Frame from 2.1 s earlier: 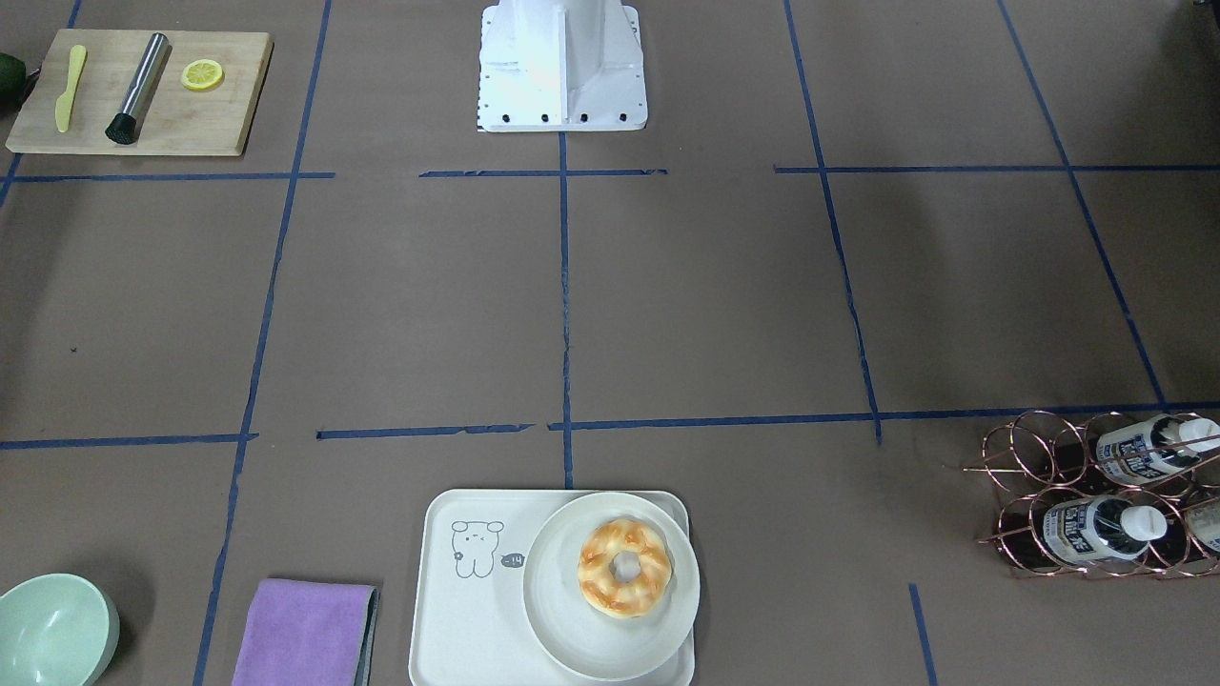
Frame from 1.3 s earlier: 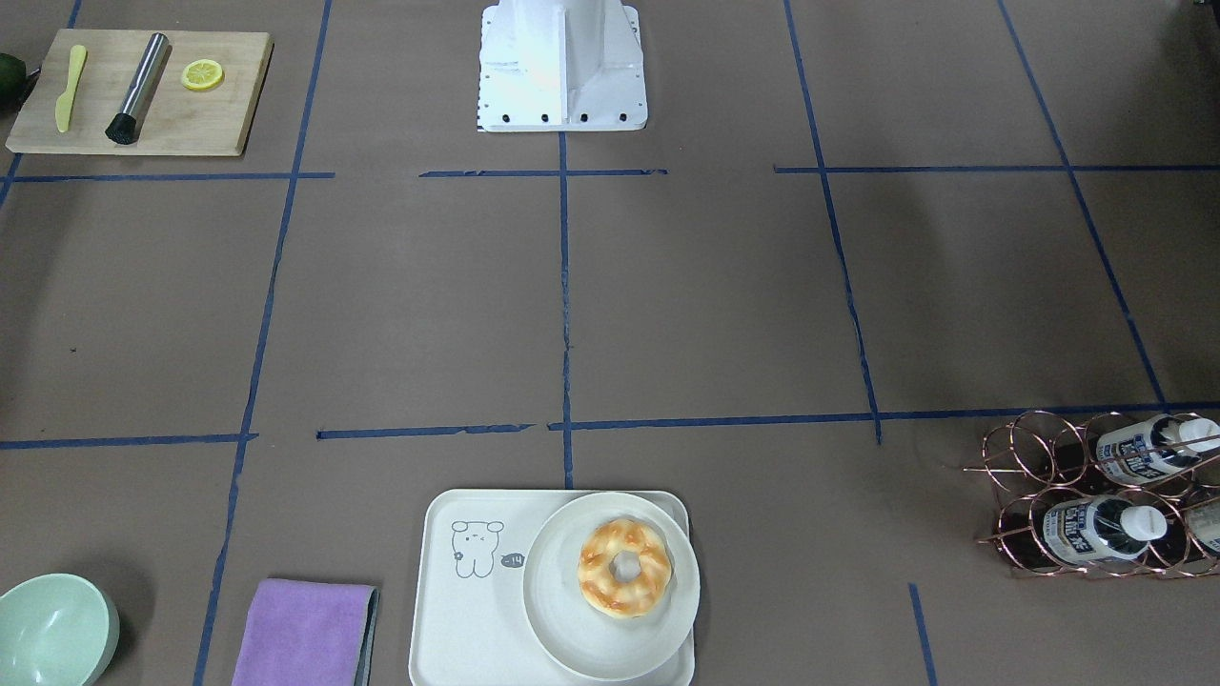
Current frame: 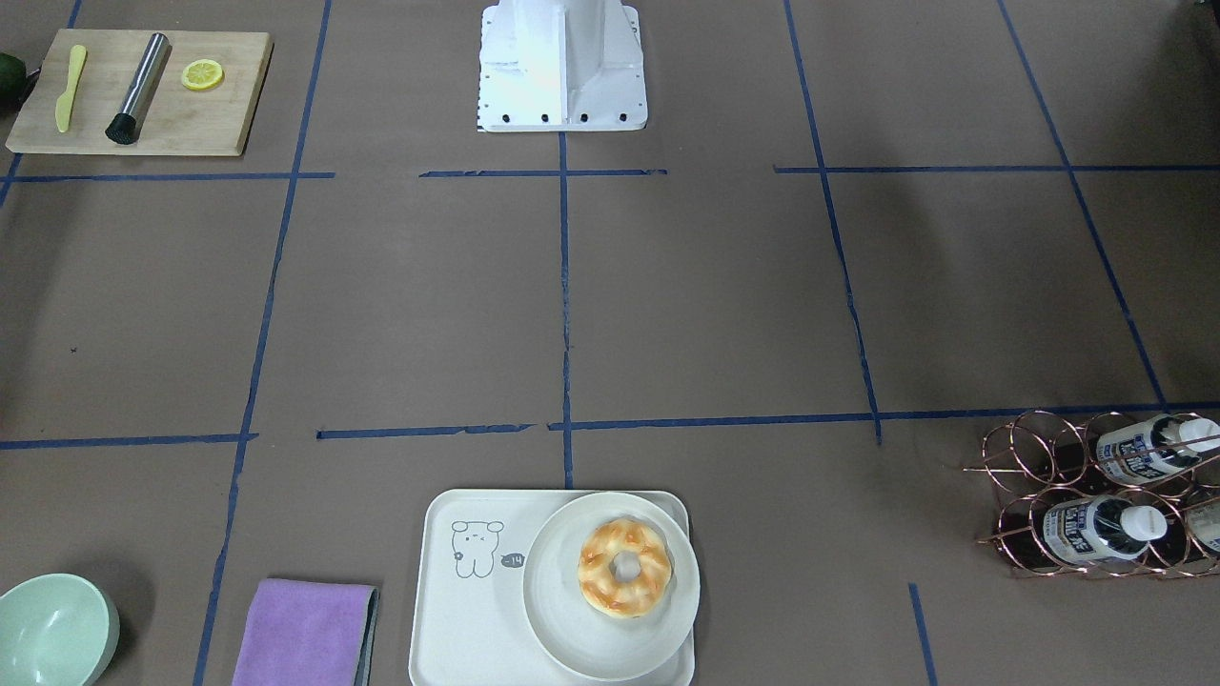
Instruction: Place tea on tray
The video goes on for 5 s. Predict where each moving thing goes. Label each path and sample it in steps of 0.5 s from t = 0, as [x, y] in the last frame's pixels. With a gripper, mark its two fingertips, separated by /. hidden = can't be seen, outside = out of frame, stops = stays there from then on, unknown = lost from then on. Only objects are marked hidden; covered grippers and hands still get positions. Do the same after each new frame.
dark tea bottle with white cap: [1138, 454] [1138, 454] [1138, 454] [1138, 454] [1138, 454] [1138, 454] [1138, 454] [1141, 452] [1149, 450] [1156, 447] [1164, 424]
robot's left gripper: outside outside/[1209, 280] outside/[1159, 341] outside/[1156, 380] outside/[1160, 421] outside/[1152, 436] outside/[1154, 439] [1207, 445]/[1166, 443] [1204, 443]/[1173, 442] outside/[1195, 437] outside

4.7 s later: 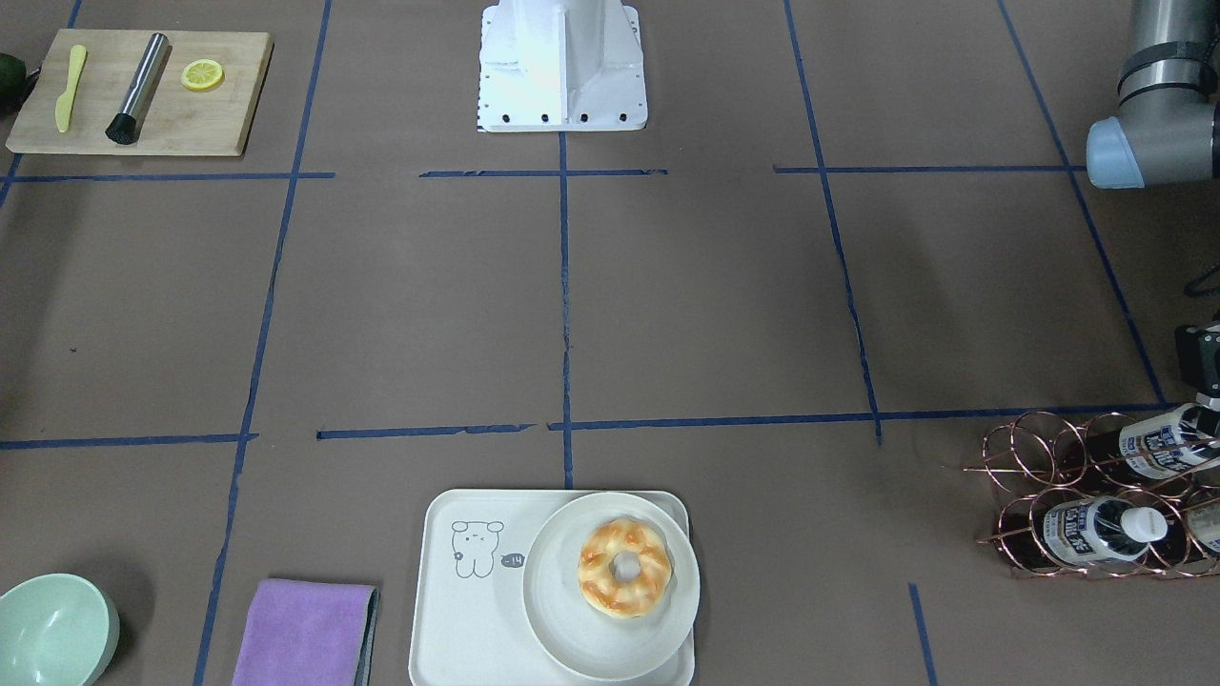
dark tea bottle with white cap: [1159, 446] [1167, 408] [1176, 371] [1067, 340] [913, 312] [765, 289] [658, 297] [591, 305] [579, 314] [568, 318] [566, 318]
robot's left gripper: outside/[1206, 434] outside outside outside [1094, 258]/[1060, 254] [800, 253]/[768, 251] [664, 254]/[634, 252] [616, 279]/[587, 279] [601, 288]/[572, 288] [607, 285]/[555, 285] [627, 249]/[542, 243]

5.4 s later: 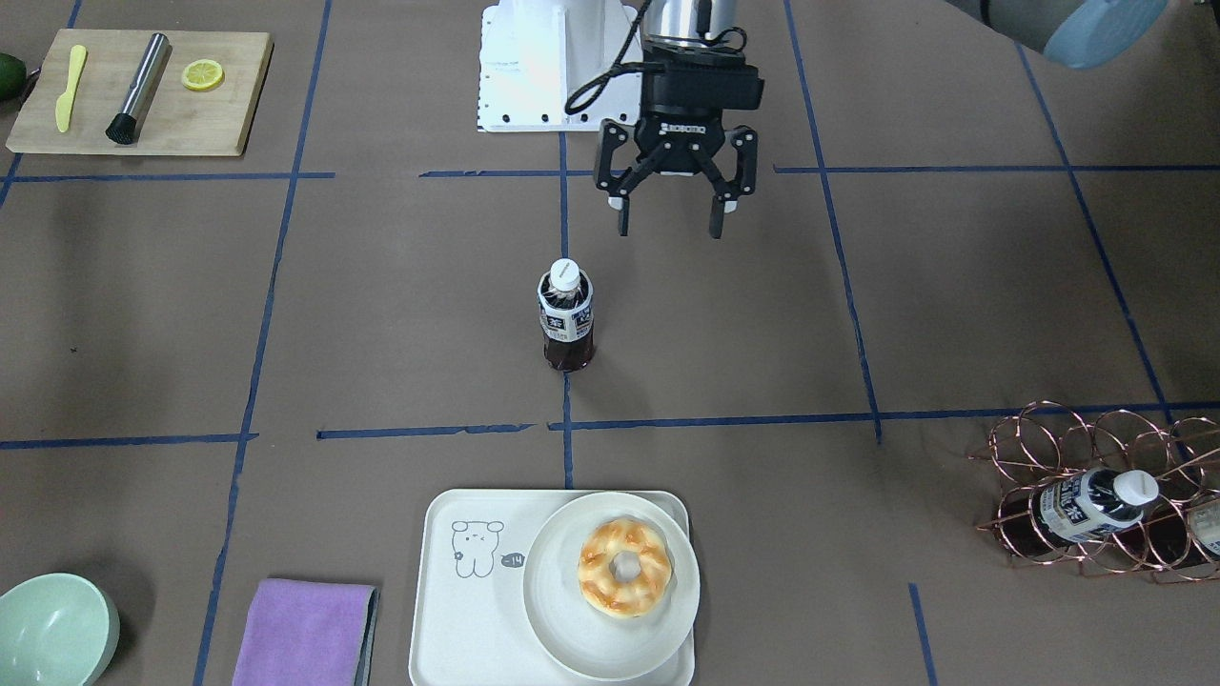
dark tea bottle with white cap: [566, 318] [566, 318] [566, 318] [566, 318] [566, 318] [566, 318] [566, 318] [564, 321] [560, 326] [549, 344] [497, 446]
robot's left gripper: [706, 235]/[622, 232] [849, 232]/[767, 232] [960, 227]/[877, 228] [1095, 213]/[1006, 210] [1163, 197]/[1072, 189] [1168, 197]/[1077, 190] stops
robot's right gripper: outside [130, 257]/[41, 270] [375, 231]/[283, 237] [514, 210]/[428, 212] [581, 235]/[498, 234] [599, 267]/[520, 265] [597, 280]/[527, 279] [584, 286]/[538, 285] [578, 283]/[549, 283] [562, 297]/[531, 297] [494, 393]/[458, 393]

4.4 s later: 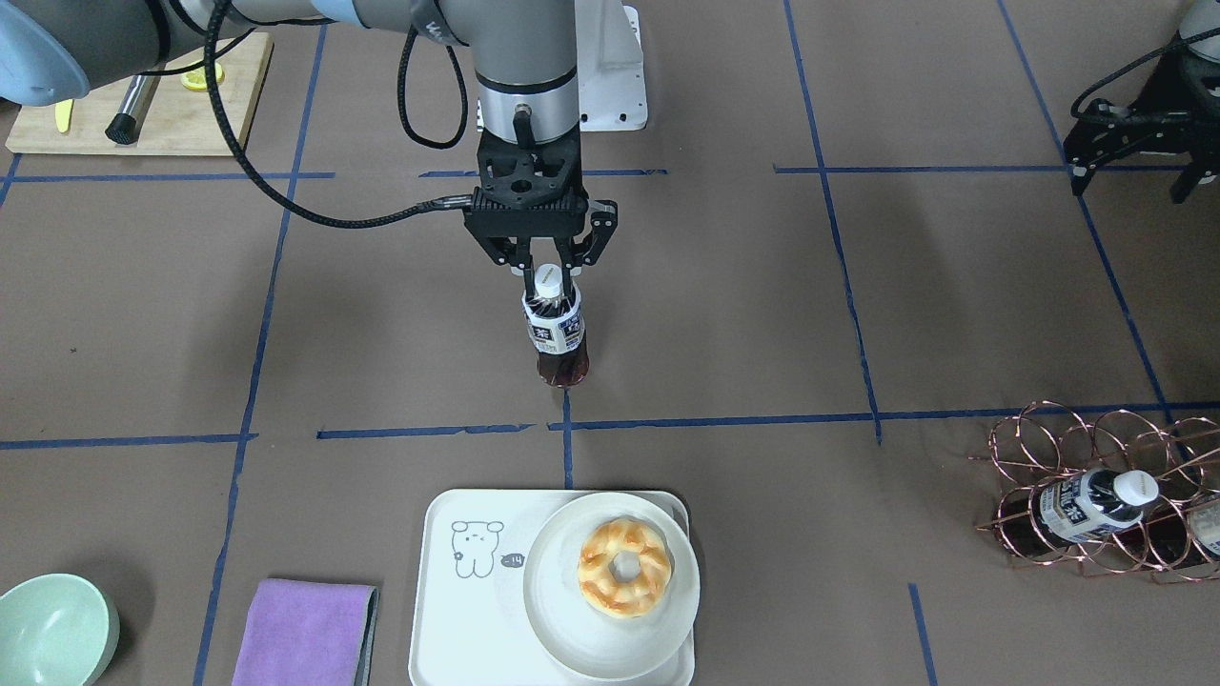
dark tea bottle with white cap: [557, 330] [504, 432] [452, 534] [452, 552] [452, 571] [452, 587] stops
robot's left gripper: [1169, 198]/[1078, 191] [1175, 195]/[1084, 187] [1188, 189]/[1096, 182] [1193, 188]/[1100, 181] [1194, 187]/[1101, 181] [1194, 188]/[1102, 181] [1214, 188]/[1121, 182] outside/[1210, 200] outside stops
robot's right gripper: [568, 291]/[538, 291] [501, 375]/[466, 375] [462, 492]/[425, 493] [453, 556]/[416, 556] [454, 557]/[415, 559] [468, 552]/[367, 559] [391, 442]/[283, 453] [173, 293]/[66, 311] outside outside outside

